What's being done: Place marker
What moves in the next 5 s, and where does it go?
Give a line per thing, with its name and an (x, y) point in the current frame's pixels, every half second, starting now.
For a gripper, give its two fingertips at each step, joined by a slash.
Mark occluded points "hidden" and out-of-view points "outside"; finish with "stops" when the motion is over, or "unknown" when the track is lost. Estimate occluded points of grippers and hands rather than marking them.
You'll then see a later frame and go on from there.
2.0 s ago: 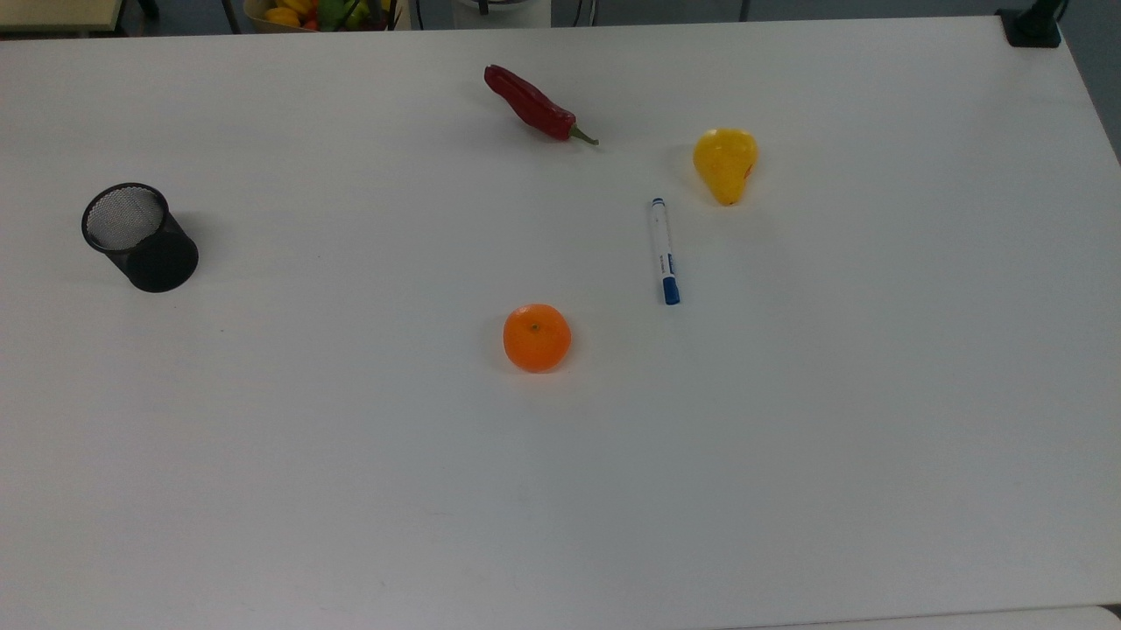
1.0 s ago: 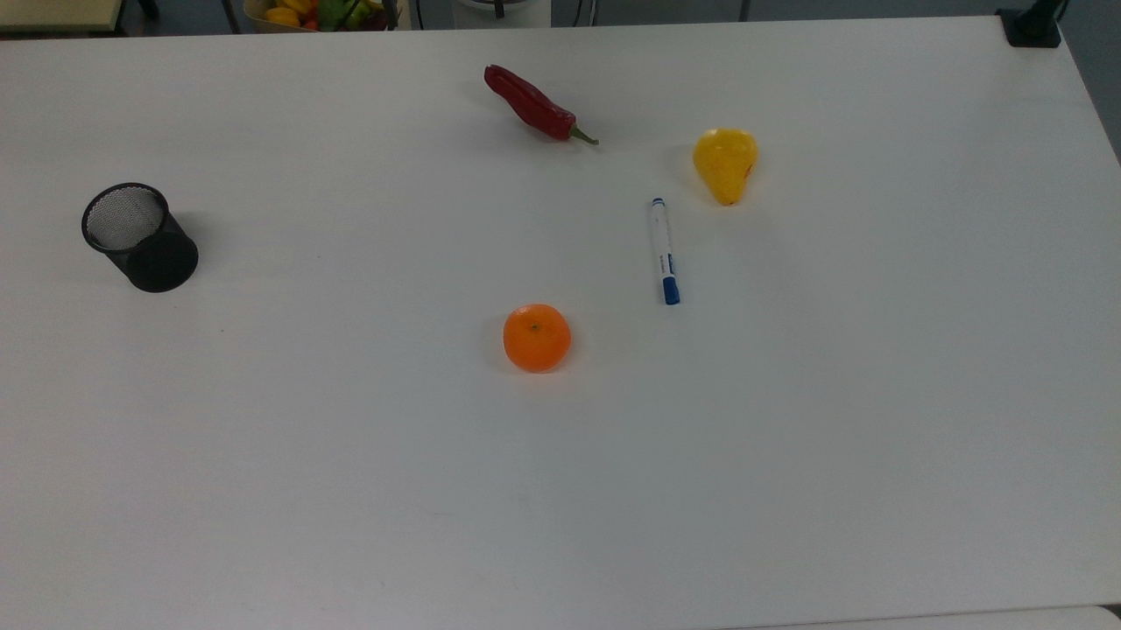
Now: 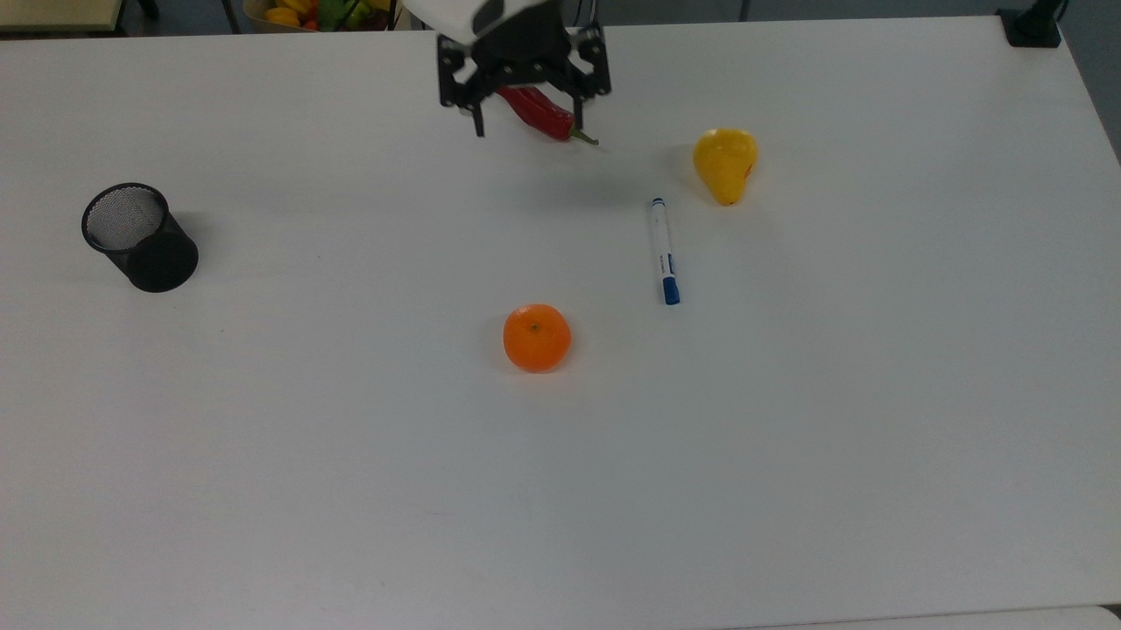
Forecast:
white marker with blue cap: (666, 252) (666, 252) (666, 252) (666, 252) (666, 252) (670, 252) (663, 249) (631, 193) (568, 80) (449, 28) (336, 17)
gripper: (480, 133)/(571, 128) (593, 191)/(678, 192) (654, 214)/(727, 212) (655, 245)/(712, 242) (654, 255)/(695, 253) (659, 256)/(682, 255) (660, 258)/(672, 257) (629, 211)/(643, 212) (566, 97)/(582, 97) (456, 25)/(474, 25) (335, 20)/(353, 21)

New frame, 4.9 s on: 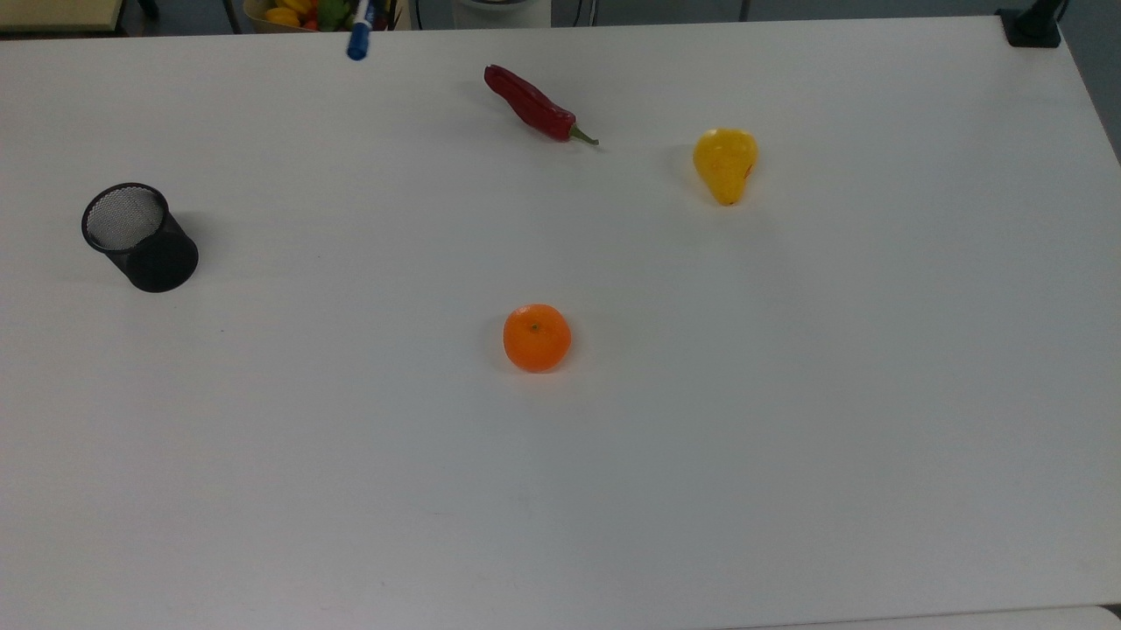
white marker with blue cap: (370, 7) (247, 44) (163, 105) (95, 146) (60, 191) (77, 218) (98, 222) (114, 225) (121, 229) stops
gripper: (368, 20)/(385, 20) (246, 45)/(263, 47) (158, 114)/(173, 119) (90, 148)/(104, 155) (52, 194)/(66, 201) (69, 219)/(82, 226) (97, 223)/(110, 230) (100, 222)/(115, 230) (78, 207)/(127, 232) (70, 197)/(137, 232) (55, 161)/(131, 199)

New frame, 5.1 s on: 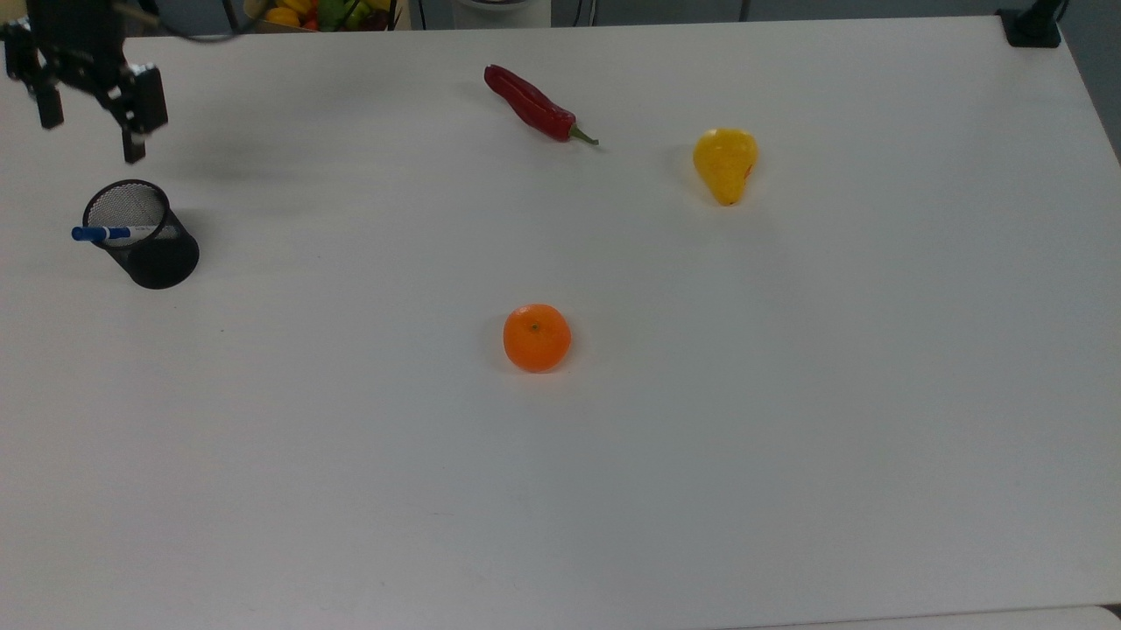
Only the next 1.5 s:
gripper: (52, 130)/(130, 166) outside/(188, 13) outside (394, 3)/(494, 6)

